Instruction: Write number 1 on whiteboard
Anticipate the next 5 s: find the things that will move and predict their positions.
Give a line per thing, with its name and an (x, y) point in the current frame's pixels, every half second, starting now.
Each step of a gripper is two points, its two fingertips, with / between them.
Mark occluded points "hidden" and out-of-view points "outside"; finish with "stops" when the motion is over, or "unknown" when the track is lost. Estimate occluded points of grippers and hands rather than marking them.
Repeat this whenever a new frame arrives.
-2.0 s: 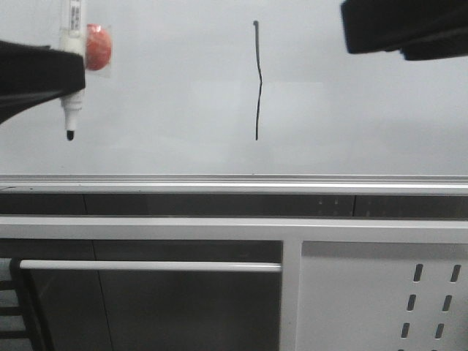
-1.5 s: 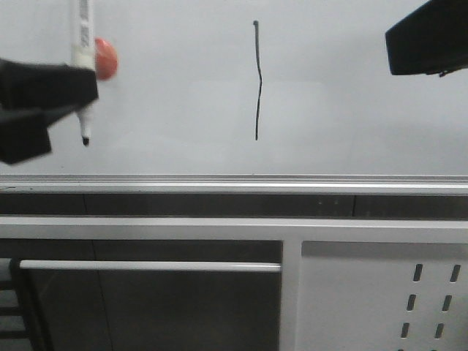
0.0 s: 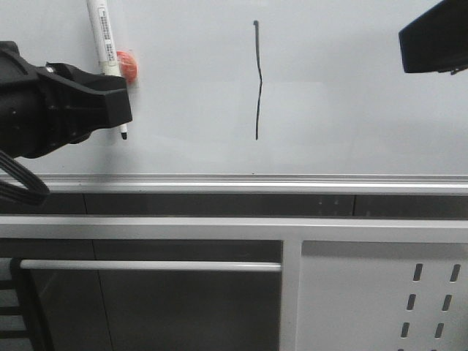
white marker with red magnet: (109, 61) (109, 62) (95, 75) (106, 76) (117, 76) (111, 76) (109, 72) stops
left gripper: (128, 101)/(107, 97) (131, 102)/(110, 99) (112, 112)/(92, 110) (122, 111)/(103, 109) (132, 110)/(113, 108) (128, 107)/(109, 107) (127, 102)/(107, 103) (127, 101)/(107, 102) (137, 93)/(100, 98) (125, 115)/(94, 112) (37, 182)/(60, 150)

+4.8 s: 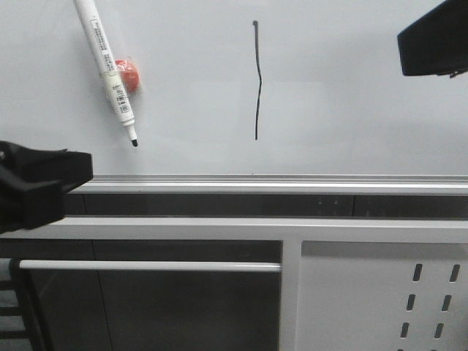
left gripper: (62, 200)/(89, 167) (0, 154)/(17, 124) outside (50, 18)/(22, 26) (33, 0)/(7, 0) outside outside outside outside outside outside
right gripper: (401, 56)/(448, 56) (404, 56)/(451, 57) (396, 30)/(446, 31) outside outside outside outside outside outside outside outside

